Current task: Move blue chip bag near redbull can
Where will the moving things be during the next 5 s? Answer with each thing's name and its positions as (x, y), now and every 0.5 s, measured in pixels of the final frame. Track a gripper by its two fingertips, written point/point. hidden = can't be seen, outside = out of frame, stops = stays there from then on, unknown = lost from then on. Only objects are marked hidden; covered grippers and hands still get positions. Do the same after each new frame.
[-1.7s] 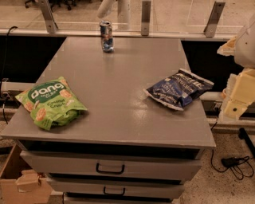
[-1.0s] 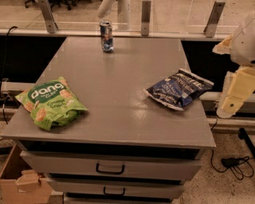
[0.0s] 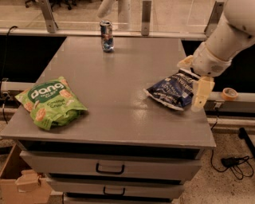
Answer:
blue chip bag: (179, 89) (179, 88) (179, 87) (179, 81) (181, 65) (182, 49) (169, 41) (149, 39) (143, 39) (144, 39) (141, 39)
robot gripper: (195, 110)/(178, 65) (190, 105)/(177, 69) (185, 100)/(175, 72) (182, 92)/(175, 70) (183, 76)/(178, 53) (184, 61)/(181, 37) (171, 53)/(170, 30) (152, 49)/(150, 28) (145, 49)/(142, 28) (145, 48)/(142, 28) (144, 47)/(141, 29)

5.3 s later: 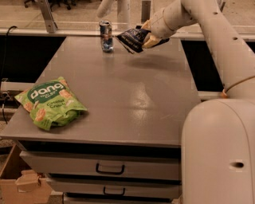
blue chip bag: (141, 40) (138, 45) (135, 47) (132, 47) (130, 46) (130, 49) (130, 49) (130, 48) (128, 47) stops
robot gripper: (143, 47)/(140, 30) (139, 51)/(137, 35) (135, 53)/(133, 37) (133, 55)/(130, 33) (131, 57)/(127, 28) (134, 60)/(129, 20) (135, 60)/(129, 19) (135, 59)/(129, 22) (133, 57)/(128, 29) (141, 51)/(135, 4) outside

